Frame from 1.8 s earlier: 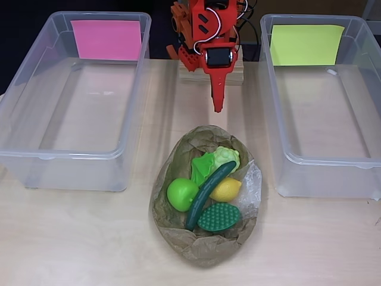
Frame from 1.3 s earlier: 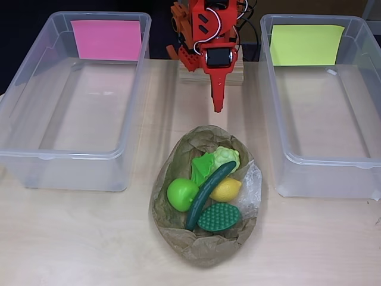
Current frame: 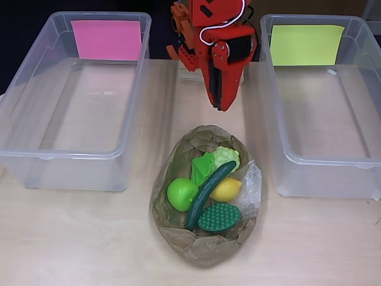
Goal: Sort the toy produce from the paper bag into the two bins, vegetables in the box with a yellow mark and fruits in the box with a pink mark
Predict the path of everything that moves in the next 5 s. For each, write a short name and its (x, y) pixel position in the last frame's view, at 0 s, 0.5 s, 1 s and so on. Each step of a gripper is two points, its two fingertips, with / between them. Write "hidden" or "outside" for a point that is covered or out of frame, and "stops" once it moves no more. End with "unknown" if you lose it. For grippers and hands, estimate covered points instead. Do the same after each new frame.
green toy lettuce leaf: (203, 169) (203, 169) (203, 169) (203, 169) (204, 169) (203, 171) (198, 172) (195, 167) (203, 169) stops
gripper: (214, 107)/(214, 107) (210, 131)/(210, 131) (220, 147)/(201, 145) (226, 161)/(200, 159) (224, 166)/(204, 164) (219, 168)/(208, 167) (211, 176)/(201, 176) (204, 160)/(204, 160) (200, 143)/(200, 143) (212, 146)/(197, 146) (222, 169)/(206, 168)

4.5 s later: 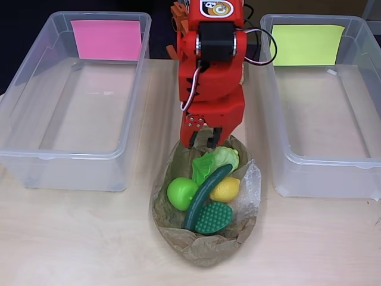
green toy lettuce leaf: (203, 169) (204, 170) (203, 169) (201, 151) (203, 113) (279, 65) (325, 80) (325, 103) (321, 105) stops
yellow toy lemon: (224, 189) (228, 191) (233, 193) stops
gripper: (212, 146)/(197, 146) (222, 169)/(206, 168) (216, 169)/(200, 168) (207, 161)/(206, 161) (208, 109)/(207, 109) (282, 52)/(281, 52) (332, 72)/(332, 72) (332, 98)/(310, 98) (332, 72)/(308, 75) (329, 125)/(321, 132) (222, 177)/(195, 186)

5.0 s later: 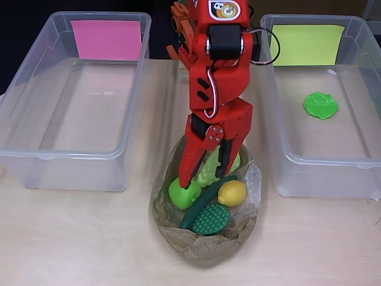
green toy apple: (185, 192) (185, 192) (186, 191) (184, 199) (190, 195) (191, 193) (190, 191) (185, 181) (178, 147) (171, 113) (136, 70)
bumpy dark green toy vegetable: (210, 219) (210, 219) (209, 219) (219, 225) stops
gripper: (222, 177)/(195, 186) (204, 192)/(165, 210) (198, 184)/(171, 196) (199, 176)/(199, 176) (204, 173)/(173, 185) (211, 188)/(181, 207) (207, 192)/(185, 207) (203, 184)/(176, 201) (197, 177)/(179, 190) (203, 158)/(186, 169) (136, 66)/(111, 63)

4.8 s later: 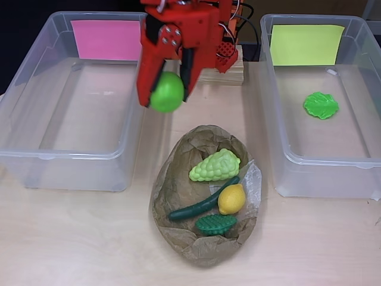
green toy apple: (166, 92) (90, 37) (106, 67) (109, 70) (112, 73) (122, 74) (127, 80) (129, 82) stops
pale green toy grapes: (216, 166) (216, 166) (216, 166) (216, 166) (216, 166) (216, 166) (217, 167) (217, 165) (217, 163) (152, 74) (95, 53)
dark green toy cucumber: (206, 203) (206, 203) (206, 203) (206, 203) (206, 203) (206, 203) (206, 203) (206, 203) (205, 204) (195, 194) (195, 194)
yellow toy lemon: (232, 199) (232, 199) (232, 199) (232, 199) (232, 199) (232, 199) (232, 199) (230, 201) (228, 203) (211, 197) (211, 197)
gripper: (184, 108)/(162, 113) (101, 48)/(84, 41) (112, 78)/(97, 67) (109, 77)/(84, 62) (113, 67)/(69, 56) (224, 135)/(205, 155) (219, 145)/(199, 172) (223, 160)/(205, 186) (218, 157)/(208, 168) (160, 79)/(139, 79) (104, 49)/(88, 41)

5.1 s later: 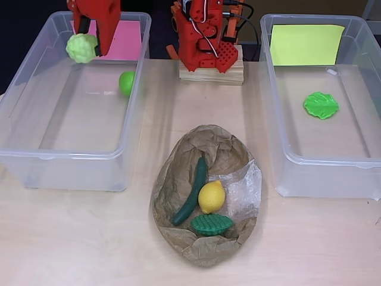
pale green toy grapes: (83, 48) (99, 83) (98, 79) (97, 76) stops
dark green toy cucumber: (195, 194) (195, 194) (195, 194) (195, 194) (195, 194) (194, 194) (194, 194) (195, 194) (199, 191) (248, 132) (296, 74)
yellow toy lemon: (211, 197) (211, 197) (211, 197) (211, 197) (211, 197) (210, 197) (214, 194) (218, 190) stops
gripper: (101, 53)/(86, 44) (106, 78)/(85, 60) (93, 64)/(42, 49) (178, 103)/(126, 110) (209, 146)/(162, 148) (221, 163)/(180, 162) (221, 179)/(196, 180) (220, 185)/(197, 186) (208, 182)/(204, 182) (209, 133)/(206, 134) (300, 66)/(297, 67)

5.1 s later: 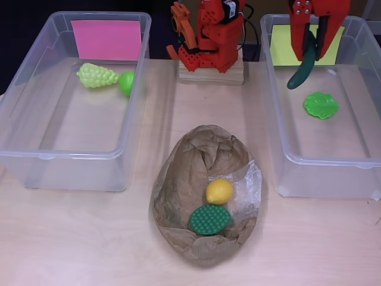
dark green toy cucumber: (305, 62) (314, 76) (292, 90) stops
yellow toy lemon: (220, 191) (220, 191) (220, 191) (220, 191) (220, 191) (220, 191) (219, 191) (213, 187) (205, 191) (209, 164) (124, 102)
gripper: (315, 61)/(311, 61) (327, 72)/(320, 73) (312, 79)/(289, 82) (345, 77)/(324, 87) (289, 133)/(274, 142) (222, 161)/(191, 151) (233, 199)/(206, 186) (228, 198)/(206, 186) (222, 195)/(209, 190) (219, 168)/(201, 170) (127, 93)/(110, 90)

